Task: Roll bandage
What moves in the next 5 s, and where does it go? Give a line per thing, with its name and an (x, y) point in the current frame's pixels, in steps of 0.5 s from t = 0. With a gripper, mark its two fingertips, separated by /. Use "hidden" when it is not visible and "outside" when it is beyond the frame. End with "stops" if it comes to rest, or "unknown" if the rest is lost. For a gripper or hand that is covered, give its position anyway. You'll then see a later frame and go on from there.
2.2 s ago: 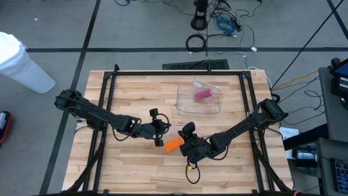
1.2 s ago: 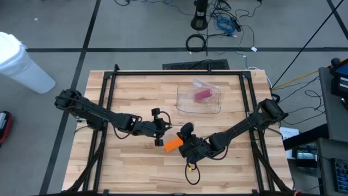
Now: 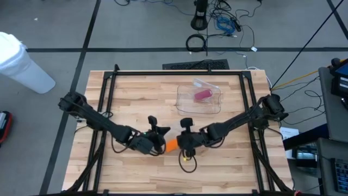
orange bandage roll: (172, 145) (173, 144) (173, 144) (173, 143) (171, 140) (173, 140) (173, 138) (173, 136) stops
clear zip bag: (168, 131) (168, 130) (168, 129) (165, 128) (163, 126) (164, 125) stops
robot's left gripper: (170, 127)/(170, 127) (165, 131)/(165, 131) (165, 131)/(165, 131) (161, 131)/(161, 131) (161, 133)/(161, 133) (162, 133)/(162, 133) (164, 135)/(164, 135) (166, 135)/(166, 135) (167, 134)/(167, 134) (171, 138)/(171, 138) (172, 138)/(172, 138)
robot's right gripper: (177, 137)/(177, 137) (179, 145)/(179, 142) (179, 148)/(178, 142) (179, 149)/(177, 139) (177, 146)/(176, 137) (177, 146)/(177, 144) (180, 142)/(180, 140) (178, 138)/(179, 136) (180, 140)/(181, 138) (179, 138)/(180, 136) (180, 141)/(181, 139)

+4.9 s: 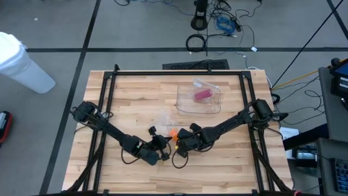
orange bandage roll: (175, 134) (172, 134) (174, 140) (177, 146) (179, 152) (178, 153) (176, 151) (177, 151) (177, 152) (176, 154) (176, 155)
clear zip bag: (165, 124) (165, 125) (168, 131) (171, 136) (174, 143) (176, 146) (175, 145) (176, 146) (176, 148) (176, 151) (176, 153)
robot's left gripper: (172, 137)/(172, 137) (172, 139)/(172, 139) (173, 144)/(173, 144) (173, 146)/(173, 146) (176, 153)/(176, 153) (175, 153)/(175, 153) (174, 155)/(174, 155) (174, 155)/(174, 155) (173, 155)/(173, 155) (172, 153)/(172, 153) (170, 153)/(170, 153)
robot's right gripper: (181, 140)/(182, 138) (179, 138)/(180, 136) (173, 143)/(176, 137) (182, 152)/(184, 145) (197, 161)/(197, 154) (189, 159)/(190, 153) (188, 152)/(189, 146) (187, 151)/(188, 146) (189, 154)/(189, 149) (188, 157)/(188, 152) (185, 156)/(185, 151)

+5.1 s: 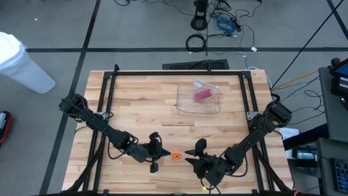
orange bandage roll: (176, 156) (179, 152) (182, 148) (184, 145) (183, 143) (182, 144) (181, 144) (181, 144) (181, 144) (181, 145) (181, 149)
clear zip bag: (176, 154) (177, 151) (178, 148) (179, 145) (179, 143) (177, 144) (176, 145) (176, 145) (177, 145) (177, 146) (177, 149)
robot's left gripper: (170, 153)/(170, 153) (171, 154)/(171, 154) (168, 151)/(167, 155) (164, 143)/(163, 147) (157, 140)/(158, 144) (156, 140)/(156, 144) (160, 138)/(160, 143) (161, 140)/(161, 146) (164, 140)/(164, 146) (165, 143)/(165, 144) (165, 145)/(165, 145)
robot's right gripper: (185, 157)/(185, 152) (183, 156)/(183, 151) (184, 152)/(184, 152) (189, 144)/(189, 144) (188, 143)/(188, 143) (188, 141)/(188, 141) (186, 143)/(186, 143) (186, 142)/(186, 142) (186, 141)/(186, 141) (186, 141)/(186, 141) (186, 149)/(186, 147)

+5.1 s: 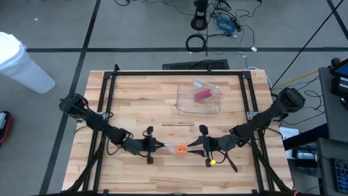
robot's right gripper: (187, 151)/(187, 147) (177, 150)/(176, 143) (171, 151)/(171, 145) (171, 146)/(170, 141) (172, 145)/(172, 140) (173, 143)/(173, 143) (174, 145)/(174, 144) (169, 151)/(168, 142) (169, 146)/(169, 146) (173, 145)/(173, 144) (179, 146)/(179, 146)

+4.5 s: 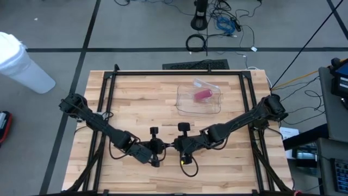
orange bandage roll: hidden hidden hidden (186, 149) (185, 149) (184, 147) (180, 147) (179, 147) (175, 145) (172, 141) (171, 138)
clear zip bag: (178, 146) (179, 148) (181, 147) (182, 146) (181, 146) (181, 146) (179, 146) (178, 146) (176, 145) (175, 142) (174, 138)
robot's left gripper: (169, 146)/(169, 146) (167, 148)/(167, 148) (162, 142)/(162, 142) (171, 141)/(171, 147) (176, 138)/(176, 147) (178, 143)/(178, 143) (177, 145)/(177, 145) (173, 145)/(173, 145) (170, 144)/(170, 144) (163, 136)/(163, 136) (162, 132)/(162, 132)
robot's right gripper: (173, 145)/(173, 144) (179, 146)/(179, 146) (186, 141)/(186, 141) (183, 143)/(183, 143) (181, 143)/(181, 143) (183, 143)/(183, 143) (186, 145)/(186, 145) (191, 146)/(191, 146) (196, 147)/(196, 147) (199, 145)/(201, 139) (189, 143)/(190, 136)

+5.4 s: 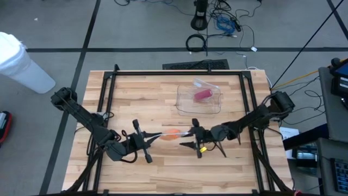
orange bandage roll: (171, 134) (168, 132) (168, 136) (165, 138) (165, 138) (169, 140) (171, 140) (177, 134) (192, 115) (201, 102) (202, 106)
clear zip bag: (173, 134) (171, 133) (171, 136) (168, 137) (168, 138) (171, 139) (173, 139) (177, 133) (188, 113) (197, 100) (198, 102)
robot's right gripper: (180, 143)/(180, 137) (175, 136)/(176, 131) (175, 139)/(175, 134) (174, 140)/(174, 140) (177, 145)/(177, 144) (180, 149)/(179, 142) (176, 140)/(176, 131) (177, 135)/(177, 135) (195, 106)/(195, 106) (204, 93)/(204, 93) (204, 97)/(204, 97)

